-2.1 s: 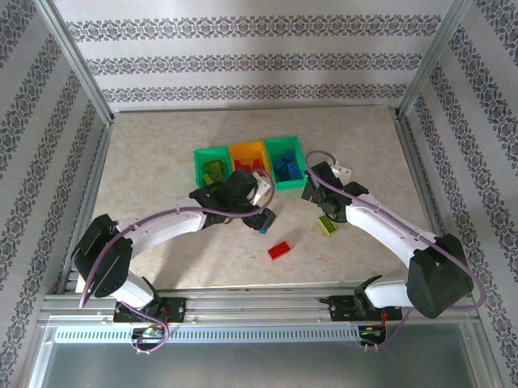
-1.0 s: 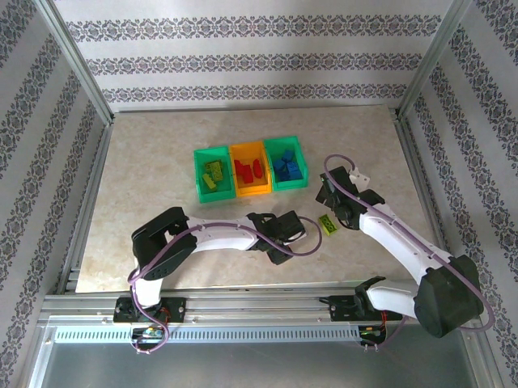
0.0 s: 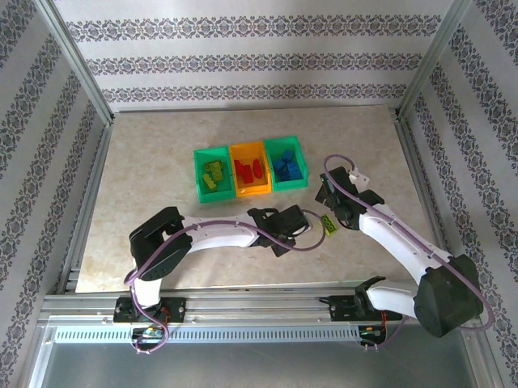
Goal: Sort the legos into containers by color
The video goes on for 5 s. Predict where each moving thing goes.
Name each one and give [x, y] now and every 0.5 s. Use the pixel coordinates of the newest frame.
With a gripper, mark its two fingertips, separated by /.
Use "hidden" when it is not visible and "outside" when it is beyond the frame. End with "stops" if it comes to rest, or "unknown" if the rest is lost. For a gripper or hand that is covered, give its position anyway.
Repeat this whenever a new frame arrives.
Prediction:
robot's left gripper: [282, 235]/[286, 242] [269, 180]/[276, 185] [247, 142]/[254, 144] [246, 148]/[255, 150] [242, 151]/[256, 153] [218, 144]/[247, 147] [169, 161]/[198, 155] [145, 169]/[175, 159] [138, 175]/[168, 164] stops
robot's right gripper: [329, 193]/[356, 207] [328, 192]/[355, 206] [307, 196]/[336, 206] [282, 207]/[312, 210] [269, 212]/[298, 213] [260, 219]/[284, 220] [252, 225]/[274, 225] [250, 227]/[271, 227] [252, 227]/[270, 228] [260, 228]/[270, 228] [268, 216]/[274, 216]

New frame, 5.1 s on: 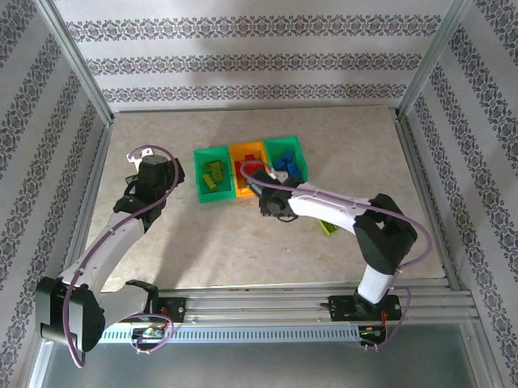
lime green lego brick: [327, 225] [327, 225] [327, 225] [327, 225] [327, 225] [327, 225] [327, 225] [326, 225] [320, 224] [315, 224] [307, 220]
robot's right gripper: [272, 206]/[278, 206] [287, 166]/[293, 167] [285, 167]/[291, 168] [281, 167]/[291, 169] [287, 165]/[299, 168] [309, 192]/[333, 200] [311, 209]/[338, 218] [310, 217]/[338, 224] [307, 219]/[329, 224] [306, 221]/[320, 224] [306, 222]/[313, 223]

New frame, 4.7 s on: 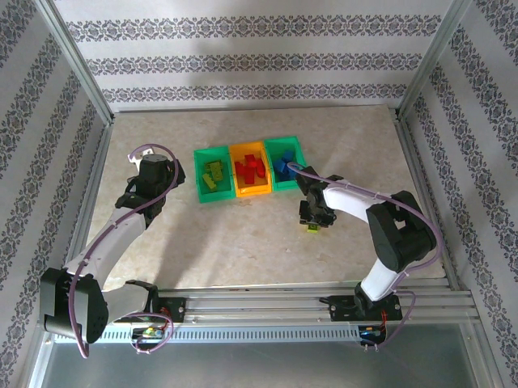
lime green lego brick: [312, 223] [303, 217] hidden hidden hidden [224, 183] stops
robot's left gripper: [144, 177]/[172, 166] [144, 178]/[172, 166] [143, 178]/[172, 167] [143, 180]/[171, 168] [142, 180]/[170, 168] [142, 180]/[170, 168] [138, 180]/[167, 167] [127, 180]/[156, 167] [118, 191]/[148, 178] [109, 195]/[138, 181] [105, 203]/[133, 189]
robot's right gripper: [307, 222]/[318, 224] [299, 216]/[306, 217] [255, 190]/[263, 190] [218, 178]/[225, 176] [214, 172]/[222, 169] [215, 170]/[227, 165] [224, 167]/[238, 162] [267, 174]/[289, 170] [313, 176]/[345, 178] [348, 176]/[379, 186] [349, 178]/[379, 184]

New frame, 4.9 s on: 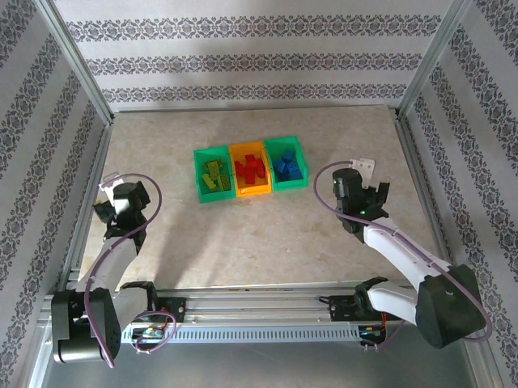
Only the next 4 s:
robot's left gripper: [102, 201]/[131, 187] [116, 195]/[145, 184] [132, 189]/[160, 183] [155, 183]/[182, 184] [155, 182]/[183, 183] [150, 182]/[178, 181] stops
robot's right gripper: [349, 176]/[380, 183] [355, 177]/[386, 184] [355, 179]/[385, 185] [355, 179]/[386, 186] [354, 179]/[384, 184] [347, 182]/[376, 185] [339, 181]/[367, 183] [335, 175]/[363, 176] [335, 175]/[362, 176]

